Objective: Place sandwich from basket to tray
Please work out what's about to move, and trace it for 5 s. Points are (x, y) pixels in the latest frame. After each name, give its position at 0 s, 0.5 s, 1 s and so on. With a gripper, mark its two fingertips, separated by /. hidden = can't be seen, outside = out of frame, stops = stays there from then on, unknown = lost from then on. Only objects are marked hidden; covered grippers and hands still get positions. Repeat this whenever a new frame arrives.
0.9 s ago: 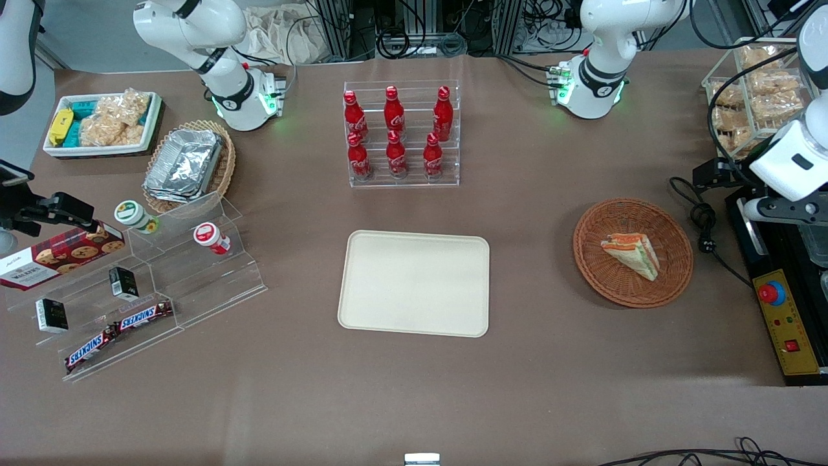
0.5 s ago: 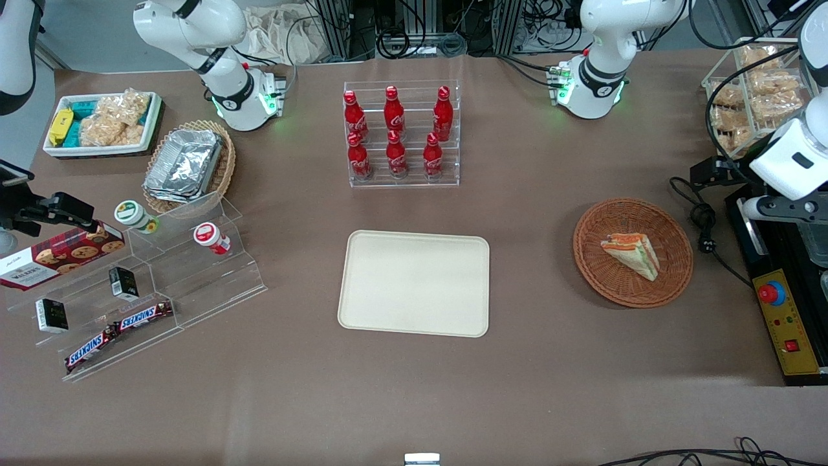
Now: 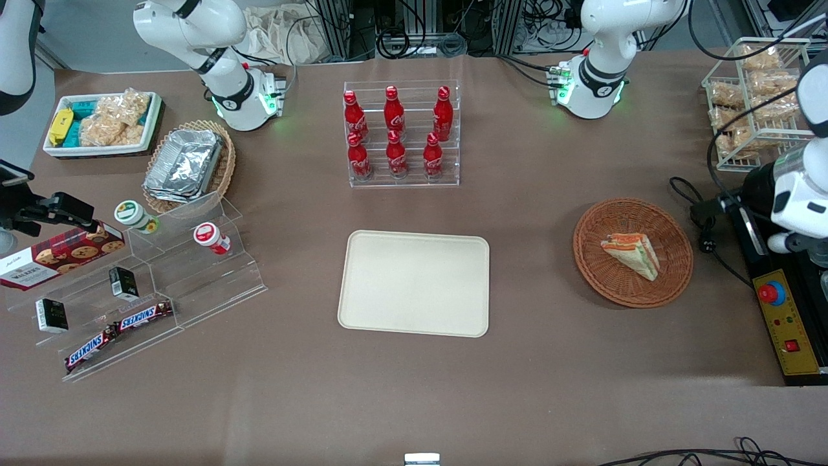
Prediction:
triangular sandwich: (634, 254) (634, 254) (634, 254) (634, 254) (634, 254) (634, 253) (644, 251) (639, 247) (552, 251) hidden hidden
gripper: (696, 218)/(736, 202) (671, 249)/(690, 219) (658, 253)/(673, 222) (647, 258)/(661, 228) (641, 263)/(654, 234) (638, 259)/(646, 243) (646, 260)/(649, 252) (681, 245)/(685, 239) (575, 243)/(581, 240) (467, 264)/(474, 263) (462, 279)/(467, 279)

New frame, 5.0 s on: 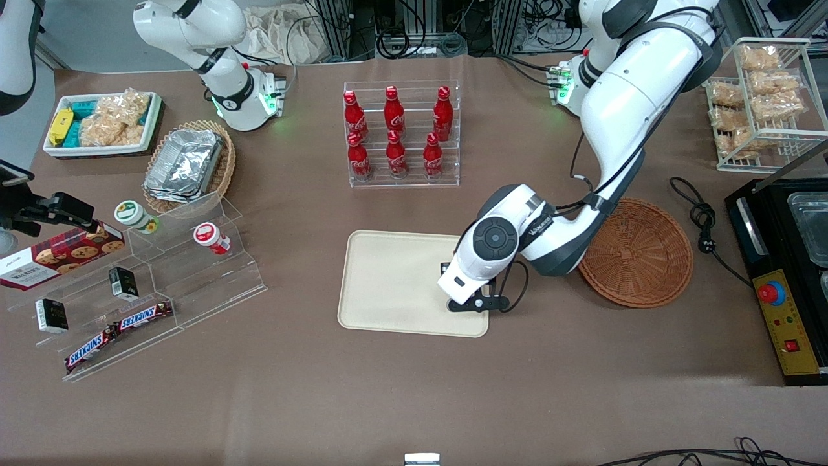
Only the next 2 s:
gripper: (462, 279)/(467, 279) (456, 281)/(477, 279) (454, 288)/(491, 285) (531, 271)/(575, 264) (646, 230)/(695, 233)

